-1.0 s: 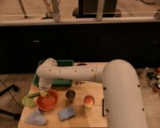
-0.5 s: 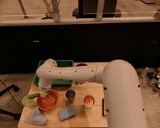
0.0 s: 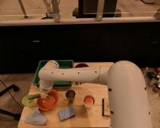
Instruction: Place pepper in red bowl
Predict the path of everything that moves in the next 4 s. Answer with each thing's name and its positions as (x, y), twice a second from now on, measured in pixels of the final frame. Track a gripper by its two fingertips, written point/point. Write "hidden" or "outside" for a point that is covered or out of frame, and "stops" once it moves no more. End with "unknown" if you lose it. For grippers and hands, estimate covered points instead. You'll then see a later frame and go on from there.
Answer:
green pepper: (36, 96) (38, 96) (37, 97) (37, 99) (38, 98) (39, 97) (40, 97) (41, 99) (41, 99)
robot's right gripper: (42, 98)/(42, 96) (44, 97)/(44, 96) (43, 99)/(43, 97) (44, 99)/(44, 97) (47, 98)/(46, 96) (46, 101)/(46, 94) (47, 104)/(46, 90) (47, 104)/(46, 89) (48, 104)/(47, 88)

